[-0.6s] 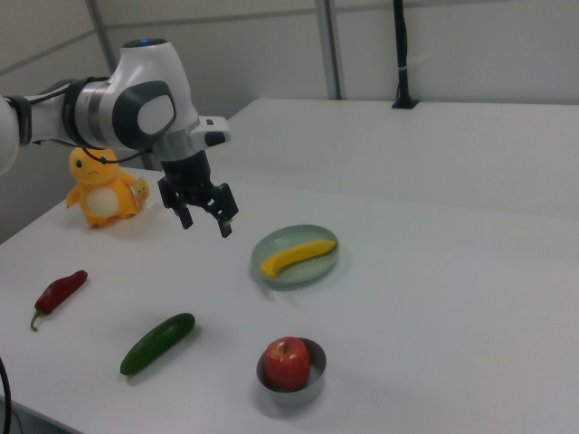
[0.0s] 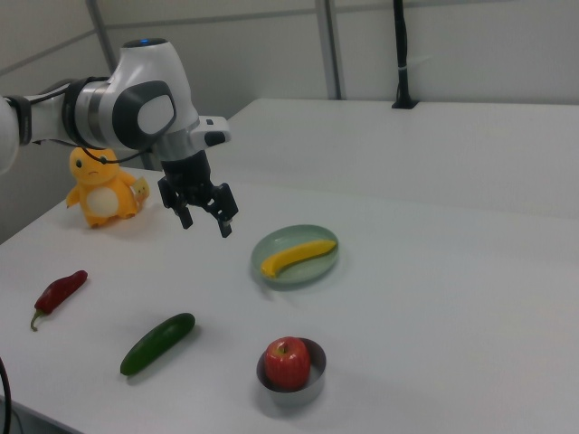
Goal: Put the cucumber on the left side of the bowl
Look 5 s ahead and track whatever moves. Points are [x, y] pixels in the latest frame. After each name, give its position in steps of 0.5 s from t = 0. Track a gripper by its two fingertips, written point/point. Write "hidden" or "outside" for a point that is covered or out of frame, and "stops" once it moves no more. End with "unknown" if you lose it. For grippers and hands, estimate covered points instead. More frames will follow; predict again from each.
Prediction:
green cucumber: [157, 344] [157, 344] [157, 344] [157, 344] [167, 342] [184, 339] [201, 336] [215, 342] [228, 349] [240, 354] [240, 354]
gripper: [228, 236]/[192, 228] [225, 236]/[192, 227] [202, 257]/[169, 246] [175, 318]/[143, 306] [176, 345]/[146, 332] [171, 347]/[156, 341] [214, 342]/[198, 337] [237, 348]/[221, 342] [255, 355]/[230, 344] [260, 343]/[227, 330] [249, 266]/[220, 250]

